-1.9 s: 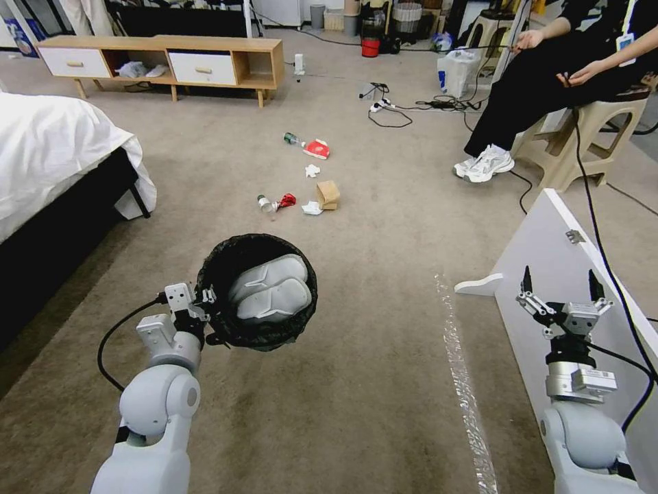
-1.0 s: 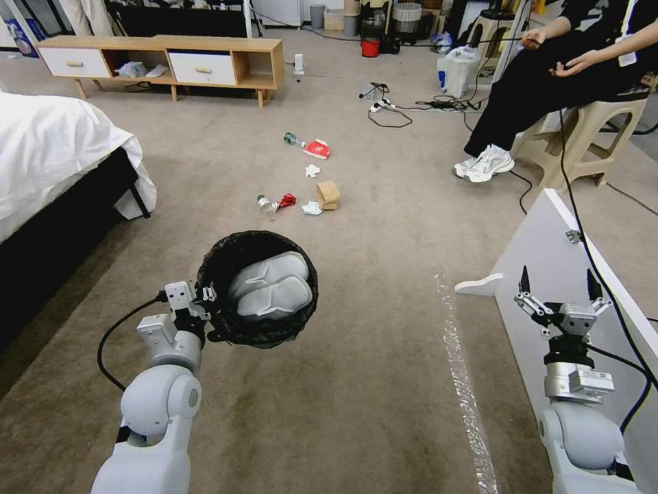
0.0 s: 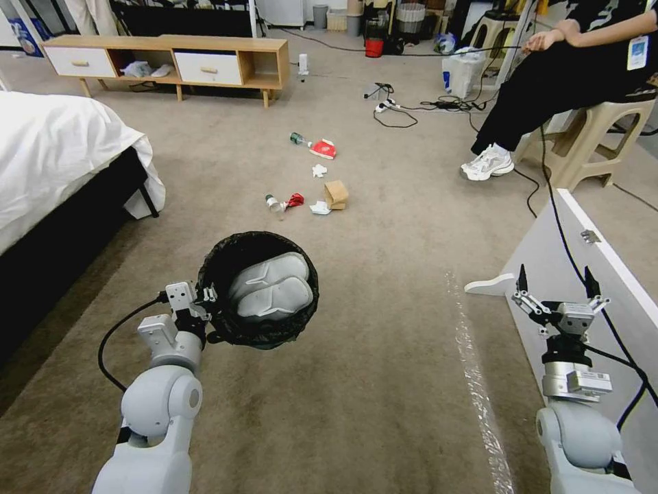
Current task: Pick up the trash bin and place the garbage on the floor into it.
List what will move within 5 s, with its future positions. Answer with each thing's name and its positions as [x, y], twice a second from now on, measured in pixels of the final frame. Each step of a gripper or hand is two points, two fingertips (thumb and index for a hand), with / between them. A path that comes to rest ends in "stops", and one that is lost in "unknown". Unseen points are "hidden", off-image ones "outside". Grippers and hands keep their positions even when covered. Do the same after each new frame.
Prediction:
brown paper bag: [336, 194] [341, 194] [346, 194] [349, 205] [351, 219] [354, 233] [358, 260] [363, 301] [368, 344] [374, 374] [377, 392]
light blue face mask: [321, 208] [325, 208] [330, 208] [332, 219] [334, 234] [336, 248] [339, 277] [342, 320] [345, 365] [349, 396] [352, 415]
human hand on the left: [525, 44]/[522, 50] [531, 44]/[528, 50] [537, 43]/[534, 49] [551, 49]/[548, 55] [567, 56]/[564, 62] [583, 62]/[580, 70] [612, 78]/[608, 85] outside outside outside outside
human hand on the right: [557, 25]/[556, 34] [563, 24]/[562, 34] [568, 23]/[567, 33] [583, 28]/[581, 38] [600, 34]/[597, 45] [617, 41]/[613, 51] outside outside outside outside outside
robot's right gripper: [586, 270]/[524, 268] [584, 270]/[522, 268] [581, 270]/[520, 268] [573, 268]/[513, 268] stops

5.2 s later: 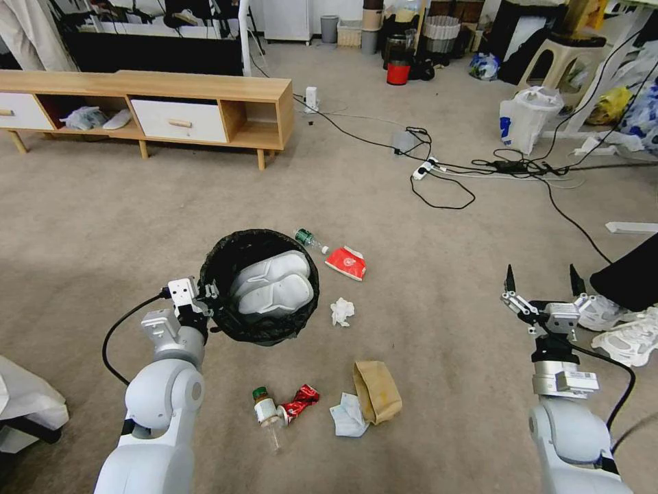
trash bin with black liner: [259, 287] [270, 277] [269, 284] [267, 286] [267, 285] [267, 286] [268, 287] [269, 288] [270, 290] stops
robot's left gripper: [209, 275]/[212, 275] [221, 264]/[223, 263] [222, 272]/[224, 272] [218, 274]/[220, 273] [218, 272]/[220, 271] [219, 274]/[221, 273] [219, 274]/[221, 274] [220, 276]/[222, 276] [220, 278]/[222, 277] stops
robot's right gripper: [571, 268]/[511, 268] [565, 267]/[513, 257] [469, 282]/[429, 278] [417, 312]/[381, 313] [418, 339]/[382, 342] [422, 360]/[385, 363] [418, 359]/[382, 363] [408, 365]/[375, 368] [402, 373]/[371, 377] [397, 382]/[368, 387] [388, 384]/[371, 387]

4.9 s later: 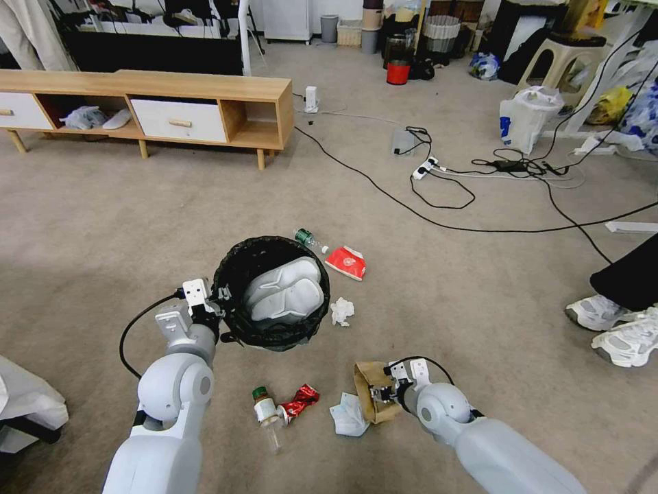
trash bin with black liner: [271, 293] [270, 294] [269, 295] [273, 300] [277, 304] [284, 308] [298, 311] [313, 314] [337, 318] [349, 318] [352, 319]
brown paper bag: [377, 392] [389, 386] [400, 380] [408, 333] [415, 286] [417, 251] [395, 258] [373, 266] [370, 271] [364, 280] [358, 278]
robot's left gripper: [223, 281]/[225, 280] [223, 282]/[225, 281] [221, 282]/[223, 282] [225, 285]/[227, 285] [229, 291]/[231, 291] [233, 293]/[235, 292] [237, 294]/[239, 294] [260, 296]/[261, 296] [292, 297]/[293, 297] [301, 296]/[303, 296] [305, 296]/[307, 296]
robot's right gripper: [390, 383]/[370, 386] [382, 383]/[381, 384] [394, 374]/[394, 374] [434, 334]/[433, 334] [455, 283]/[454, 283] [420, 239]/[420, 239] [389, 250]/[389, 250] [373, 256]/[373, 256] [376, 258]/[376, 258] [372, 269]/[371, 269] [365, 271]/[365, 272]

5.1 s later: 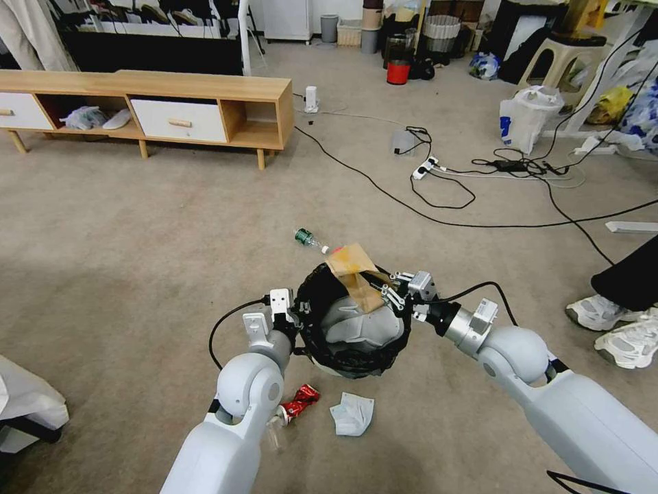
trash bin with black liner: [353, 319] [354, 318] [353, 316] [347, 312] [326, 303] [314, 301] stops
brown paper bag: [357, 277] [357, 278] [352, 278] [346, 275] [324, 267] [312, 264] [307, 263] stops
robot's left gripper: [305, 296]/[307, 296] [306, 295]/[308, 295] [304, 293]/[306, 293] [302, 292]/[304, 292] [276, 285]/[278, 284] [264, 285]/[266, 285] stops
robot's right gripper: [367, 269]/[364, 273] [379, 263]/[360, 286] [393, 280]/[366, 313] [410, 268]/[382, 301] [456, 206]/[416, 233] [463, 214]/[422, 235] [458, 223]/[419, 243] [456, 226]/[417, 246] stops

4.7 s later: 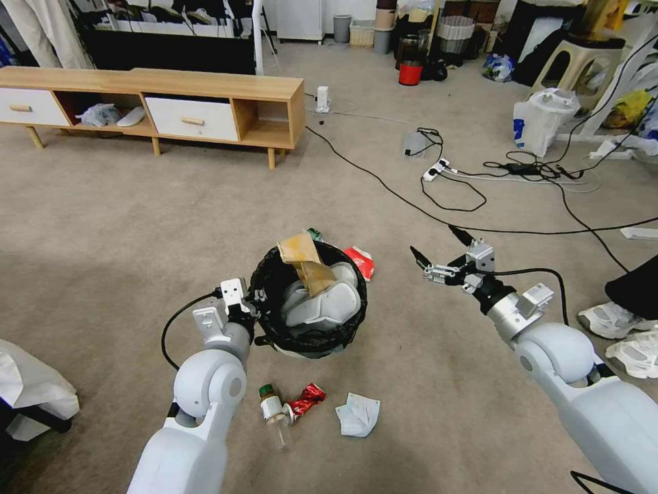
light blue face mask: [358, 416] [362, 416] [366, 417] [372, 418] [378, 419] [383, 420] [383, 420] [389, 422] [395, 424] stops
robot's right gripper: [452, 227]/[413, 248] [452, 228]/[414, 249] [452, 228]/[414, 249] [453, 228]/[415, 249] [452, 228]/[414, 249] [452, 228]/[414, 249] [452, 229]/[414, 250] [452, 230]/[413, 251] [452, 228]/[413, 249] [447, 246]/[410, 266] [443, 295]/[409, 312]

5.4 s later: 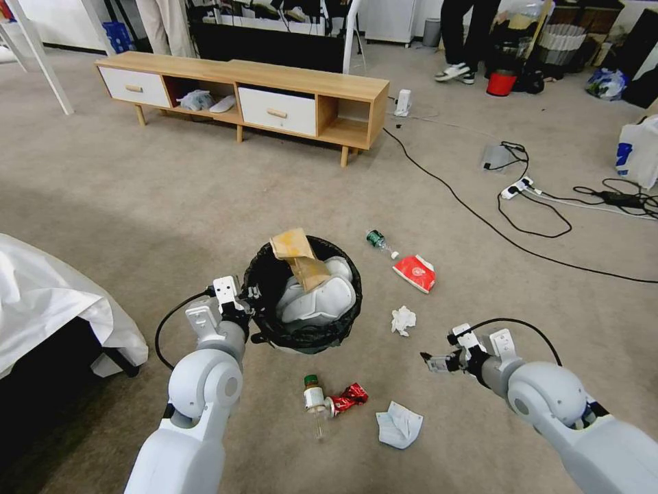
light blue face mask: [399, 425] [399, 425] [399, 425] [399, 425] [399, 425] [399, 425] [399, 425] [398, 424] [397, 421] [401, 408] [409, 385]
robot's right gripper: [457, 339]/[422, 353] [451, 351]/[418, 367] [426, 370]/[395, 389] [418, 390]/[389, 412] [418, 396]/[391, 417] [414, 404]/[387, 425] [415, 407]/[388, 428] [415, 408]/[394, 426] [405, 414]/[399, 419] [404, 408]/[400, 411] [418, 376]/[413, 380]

